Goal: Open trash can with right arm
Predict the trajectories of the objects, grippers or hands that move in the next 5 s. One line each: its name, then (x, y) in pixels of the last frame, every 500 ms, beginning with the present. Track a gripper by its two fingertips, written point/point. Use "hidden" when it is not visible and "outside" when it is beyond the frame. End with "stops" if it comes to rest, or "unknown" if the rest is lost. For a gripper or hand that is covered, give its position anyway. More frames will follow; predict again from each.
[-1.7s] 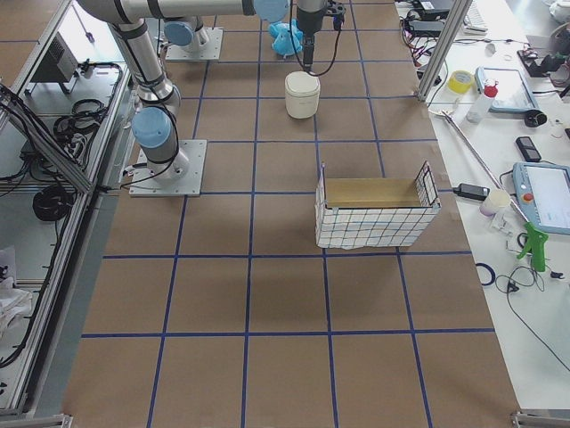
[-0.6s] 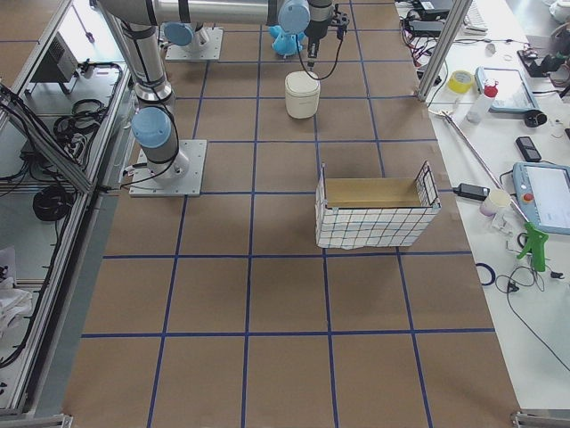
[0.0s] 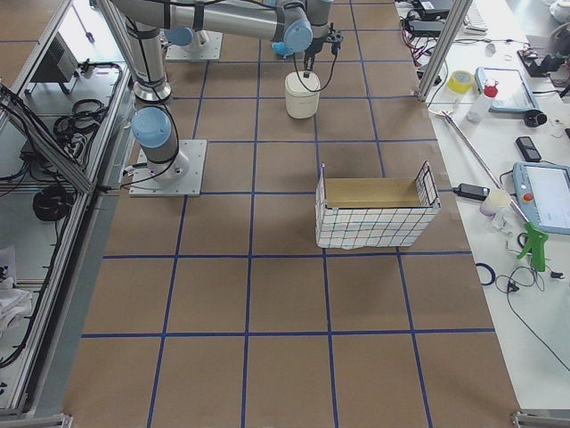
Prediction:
black robot gripper: (305, 77)/(307, 77) (302, 85)/(304, 85) (301, 89)/(303, 89) (301, 90)/(303, 90) (307, 82)/(309, 82) (313, 74)/(314, 74) (313, 72)/(315, 72) (313, 70)/(315, 70) (313, 72)/(315, 72) stops

